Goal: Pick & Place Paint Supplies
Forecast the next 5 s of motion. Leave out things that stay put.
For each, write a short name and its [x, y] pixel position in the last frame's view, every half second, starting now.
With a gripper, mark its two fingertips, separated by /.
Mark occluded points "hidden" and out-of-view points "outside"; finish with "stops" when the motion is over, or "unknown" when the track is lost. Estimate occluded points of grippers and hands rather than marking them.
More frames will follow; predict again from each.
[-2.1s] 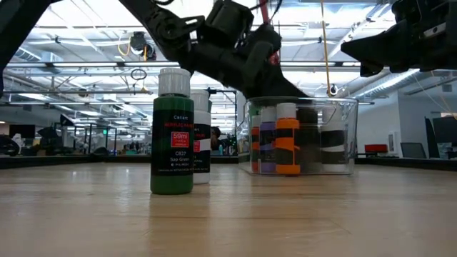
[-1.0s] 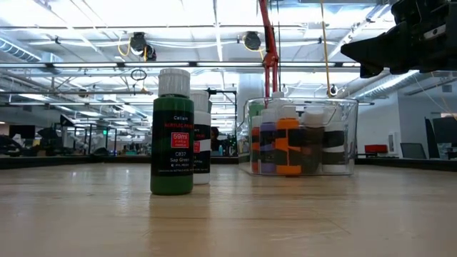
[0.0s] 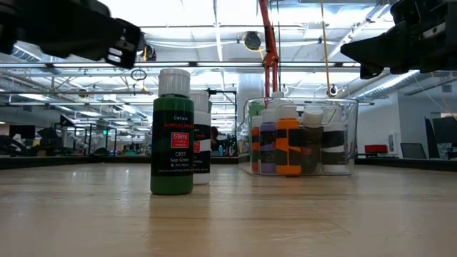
green paint bottle: [173, 134] [173, 134] hidden hidden hidden hidden hidden [9, 193] [53, 195] [116, 191] [160, 184]
white paint bottle: [195, 138] [195, 138] [195, 138] [195, 138] [195, 138] [195, 138] [195, 138] [195, 138] [196, 137] [204, 131] [261, 52]
robot's left gripper: [141, 49]/[141, 49] [189, 73]/[153, 69] [214, 95]/[174, 92] [193, 108]/[143, 111] [215, 55]/[186, 58] [222, 91]/[199, 91] [222, 96]/[206, 93] [218, 105]/[203, 102] [218, 110]/[208, 105] [223, 98]/[220, 97] [266, 25]/[265, 22]

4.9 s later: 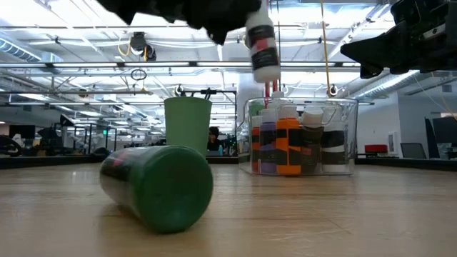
green paint bottle: [154, 184] [187, 181] [221, 178] [239, 177] [257, 176] [279, 174] [290, 173] [302, 172] [309, 171] [303, 171] [296, 171]
white paint bottle: [262, 40] [256, 99] [266, 135] [264, 140] stops
robot's left gripper: [264, 21]/[261, 16] [260, 68]/[259, 66] [270, 106]/[270, 105] [261, 85]/[261, 78] [198, 85]/[187, 78] [153, 81]/[152, 80] [144, 85]/[142, 84] [140, 83]/[138, 82] [127, 99]/[125, 98] stops
robot's right gripper: [345, 56]/[344, 57] [345, 58]/[344, 58] [345, 59]/[344, 59] [345, 59]/[344, 59] [344, 58]/[344, 58] [340, 60]/[340, 60] [318, 46]/[318, 46] [327, 4]/[327, 4] [346, 109]/[346, 115] [332, 148]/[337, 150] [326, 179]/[327, 178]

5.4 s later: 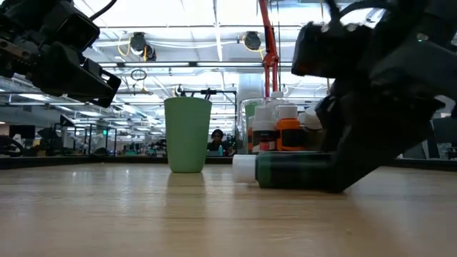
green paint bottle: [291, 171] [262, 128] [213, 13] hidden hidden [255, 3] [254, 6] [238, 14] [272, 62] [285, 102] [287, 128]
robot's left gripper: [127, 100]/[124, 99] [127, 99]/[124, 99] [131, 68]/[129, 67] outside outside outside outside outside [275, 29]/[273, 27] [303, 69]/[302, 69] [296, 91]/[294, 91]
robot's right gripper: [327, 184]/[318, 176] [297, 165]/[291, 160] outside outside outside/[253, 6] [254, 6]/[249, 12] [252, 16]/[248, 23] [278, 29]/[275, 34] outside outside outside

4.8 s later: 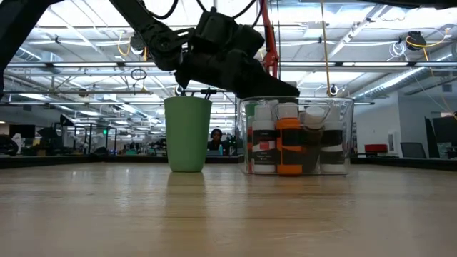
green paint bottle: [287, 124] [287, 133] stops
robot's left gripper: [297, 87]/[296, 87] [297, 89]/[295, 86] outside outside [112, 29]/[112, 29] [121, 64]/[121, 64] [120, 67]/[120, 67] [118, 62]/[118, 62] [120, 65]/[120, 65] [118, 70]/[118, 70] [121, 80]/[121, 80]
robot's right gripper: outside outside outside outside [340, 7]/[340, 7] [349, 37]/[349, 37] [352, 45]/[352, 45] [357, 39]/[357, 39] [362, 28]/[362, 28] [356, 49]/[356, 49] [350, 65]/[350, 65]

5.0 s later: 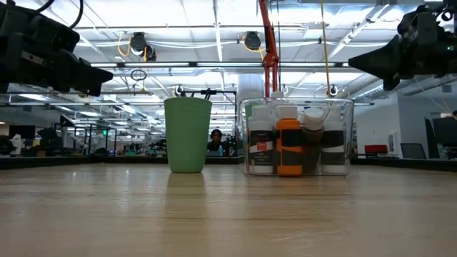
robot's left gripper: [121, 80]/[121, 80] [124, 82]/[124, 82] [128, 87]/[128, 87] stops
robot's right gripper: [350, 65]/[350, 65] [352, 52]/[352, 52] stops

